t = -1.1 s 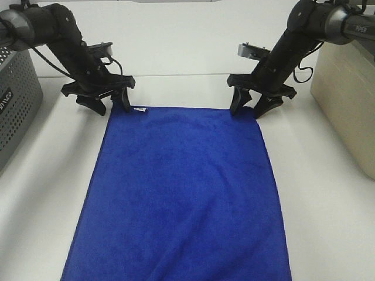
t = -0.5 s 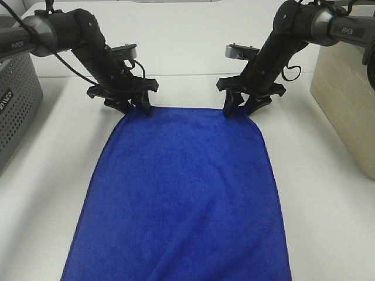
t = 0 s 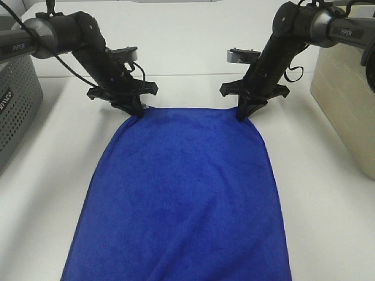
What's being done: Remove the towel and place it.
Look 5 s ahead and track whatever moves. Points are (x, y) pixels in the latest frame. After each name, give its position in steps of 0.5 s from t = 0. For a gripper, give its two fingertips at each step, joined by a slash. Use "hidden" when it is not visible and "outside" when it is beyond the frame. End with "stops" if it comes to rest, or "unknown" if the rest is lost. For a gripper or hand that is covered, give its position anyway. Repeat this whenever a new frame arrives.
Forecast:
blue towel: (182, 200) (184, 196) (187, 188) (189, 180) (189, 179) (188, 179) (188, 180) stops
left gripper: (138, 117)/(142, 115) (135, 108)/(139, 107) (143, 90)/(147, 88) (152, 72)/(155, 68) (154, 69)/(158, 65) (155, 71)/(158, 66) (153, 72)/(157, 68) (149, 73)/(156, 68) (144, 74)/(155, 67) (138, 71)/(150, 64) (106, 61)/(131, 63)
right gripper: (239, 120)/(243, 119) (243, 107)/(246, 107) (232, 89)/(235, 91) (220, 71)/(223, 75) (218, 68)/(221, 72) (219, 69)/(222, 72) (221, 65)/(225, 70) (223, 63)/(229, 68) (225, 70)/(233, 77) (235, 86)/(256, 82) (245, 60)/(276, 54)

